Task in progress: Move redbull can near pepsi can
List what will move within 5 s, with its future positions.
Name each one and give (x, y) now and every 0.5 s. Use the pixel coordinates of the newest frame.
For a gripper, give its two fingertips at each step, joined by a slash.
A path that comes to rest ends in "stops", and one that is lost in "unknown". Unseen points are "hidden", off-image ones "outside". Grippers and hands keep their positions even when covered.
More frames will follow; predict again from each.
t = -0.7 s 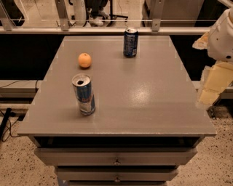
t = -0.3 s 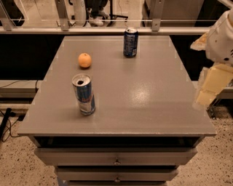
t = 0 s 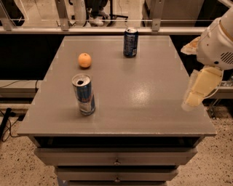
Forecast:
blue and silver Red Bull can: (84, 94) (84, 94) (84, 94) (84, 94) (84, 94) (84, 94) (84, 94) (84, 94) (84, 94) (87, 87) (97, 74)
robot gripper with yellow fingers: (185, 108)/(182, 50) (154, 108)/(154, 56) (143, 108)/(143, 57) (139, 106)/(139, 57) (128, 104)/(128, 59) (116, 107)/(115, 64) (104, 110)/(103, 69) (92, 115)/(89, 74) (81, 111)/(80, 79) (76, 96)/(79, 76) (86, 81)/(90, 64)

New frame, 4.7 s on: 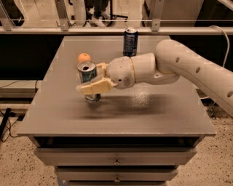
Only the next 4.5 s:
blue and silver Red Bull can: (89, 81) (101, 70) (113, 59) (128, 46) (139, 38) (144, 36) (143, 38) (144, 41) (145, 44) (146, 45)
robot gripper with yellow fingers: (78, 89)/(82, 71) (90, 77)/(94, 60) (102, 65)/(107, 49) (117, 52)/(121, 37) (129, 42)/(133, 30) (134, 38)/(139, 29) (134, 39)/(138, 32) (135, 42)/(139, 35) (133, 46)/(141, 35) (131, 52)/(144, 33)

